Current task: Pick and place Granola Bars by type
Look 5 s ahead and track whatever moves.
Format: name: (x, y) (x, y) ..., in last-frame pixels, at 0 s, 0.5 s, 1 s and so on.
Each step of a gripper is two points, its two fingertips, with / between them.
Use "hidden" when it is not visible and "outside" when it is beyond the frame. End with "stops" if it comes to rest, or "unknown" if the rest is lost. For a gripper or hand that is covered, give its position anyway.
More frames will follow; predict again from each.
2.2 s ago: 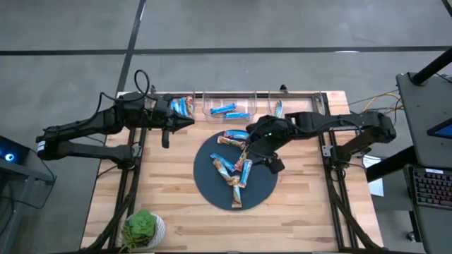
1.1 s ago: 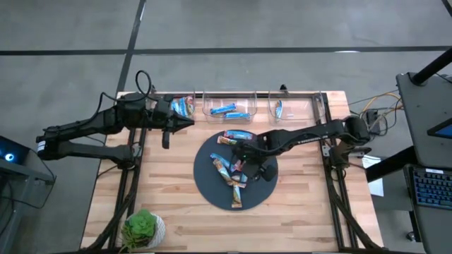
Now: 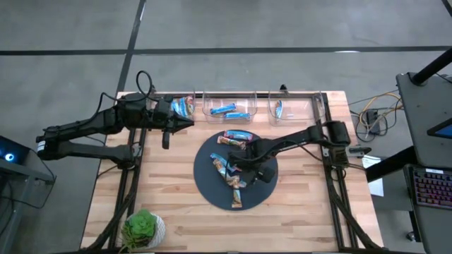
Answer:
blue granola bar: (245, 173) (245, 173) (245, 173) (246, 172) (249, 166) (251, 158) hidden (267, 113) (278, 99) (282, 102) (287, 105)
robot's right gripper: (253, 176)/(244, 171) (253, 175)/(245, 170) (250, 173)/(247, 171) (250, 173)/(248, 171) (243, 167)/(242, 165) (247, 149)/(246, 147) (254, 137)/(254, 134) (264, 116)/(264, 113) (276, 102)/(277, 100) (287, 96)/(288, 95) (293, 105)/(294, 103)

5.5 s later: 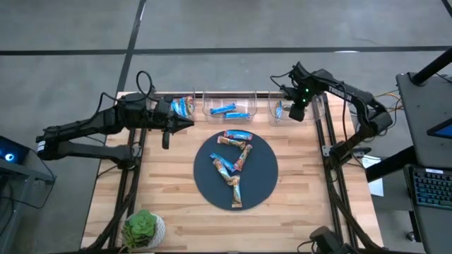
blue granola bar: (291, 108) (292, 111) (292, 118) (292, 120) (292, 121) (292, 121) (292, 121) (292, 121) hidden hidden hidden
robot's left gripper: (194, 123)/(194, 123) (194, 122)/(194, 122) (194, 122)/(194, 122) (194, 122)/(194, 122) (194, 121)/(194, 121) (194, 121)/(194, 121) (194, 121)/(194, 121) (194, 121)/(194, 121) (195, 116)/(196, 117) (200, 115)/(201, 123) (207, 120)/(207, 132)
robot's right gripper: (292, 112)/(293, 110) (293, 115)/(294, 113) (293, 116)/(294, 112) (294, 116)/(294, 114) (286, 117)/(286, 117) (272, 116)/(272, 116) (259, 134)/(259, 134) (253, 145)/(253, 145) stops

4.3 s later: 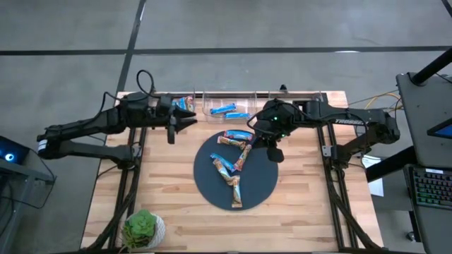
robot's left gripper: (196, 115)/(197, 120) (205, 117)/(206, 128) (214, 131)/(211, 143) (220, 146)/(215, 158) (222, 148)/(216, 160) (219, 147)/(213, 159) (228, 152)/(221, 164) (229, 159)/(221, 169) (225, 162)/(218, 171) (222, 164)/(215, 172) (222, 164)/(215, 172)
robot's right gripper: (252, 148)/(252, 148) (252, 148)/(252, 148) (252, 148)/(252, 148) (253, 148)/(253, 148) (253, 148)/(253, 148) (267, 142)/(267, 142) (281, 132)/(281, 132) (279, 135)/(279, 135) stops

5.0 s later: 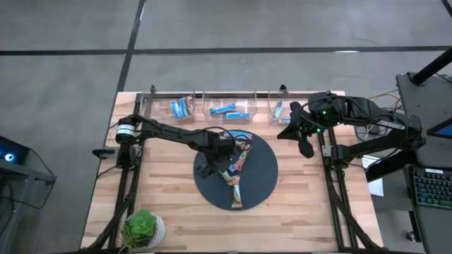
robot's left gripper: (222, 164)/(215, 172) (223, 164)/(215, 172) (222, 163)/(215, 171) (220, 164)/(213, 172) (218, 165)/(215, 170) (218, 165)/(216, 168) (218, 165)/(216, 168) (219, 163)/(217, 166) (219, 163)/(217, 166) (219, 163)/(218, 165) (222, 161)/(220, 163)

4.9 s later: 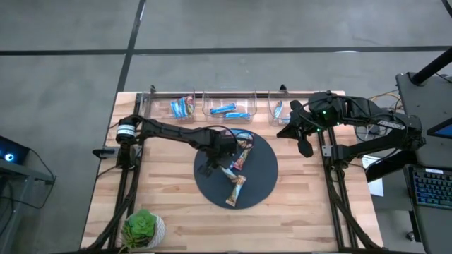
brown and light blue granola bar: (227, 171) (239, 156) (251, 140) (256, 133) (265, 117) (265, 115) (268, 98) (267, 95) (257, 109) (257, 110) (266, 94)
robot's left gripper: (221, 162)/(219, 164) (231, 147)/(230, 149) (241, 132)/(240, 134) (246, 127)/(245, 129) (254, 114)/(254, 116) (254, 111)/(254, 114) (259, 94)/(259, 96) (255, 94)/(255, 96) (245, 106)/(245, 108) (249, 108)/(248, 111) (258, 95)/(258, 97)
robot's right gripper: (277, 136)/(277, 136) (277, 136)/(277, 136) (284, 131)/(284, 131) (299, 124)/(299, 124) (304, 120)/(304, 120) (303, 119)/(303, 119) (295, 112)/(295, 112) (295, 112)/(295, 112) (295, 112)/(295, 112) (295, 110)/(295, 110) (288, 101)/(291, 95)

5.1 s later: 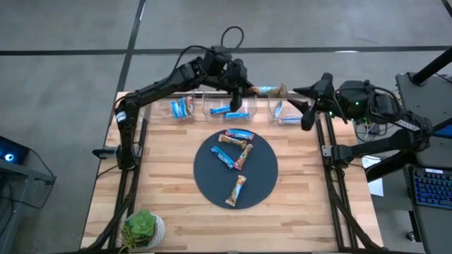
brown and light blue granola bar: (268, 90) (271, 78) (273, 75) (273, 75) (272, 76) (272, 77) (272, 78) (279, 81) (293, 82) (302, 84) hidden
robot's left gripper: (257, 91)/(258, 93) (263, 80)/(263, 82) (265, 77)/(265, 79) (265, 78)/(265, 80) (265, 78)/(265, 80) (265, 78)/(265, 81) (261, 82)/(261, 90) (244, 99)/(244, 107) (243, 110)/(244, 117) (239, 110)/(240, 118) (219, 110)/(222, 117)
robot's right gripper: (288, 100)/(292, 92) (280, 89)/(289, 75) (274, 85)/(283, 71) (268, 84)/(276, 71) (271, 79)/(275, 72) (272, 77)/(274, 74) (272, 77)/(274, 75) (277, 81)/(279, 79) (293, 80)/(295, 78) (298, 81)/(300, 80) (298, 87)/(300, 86)

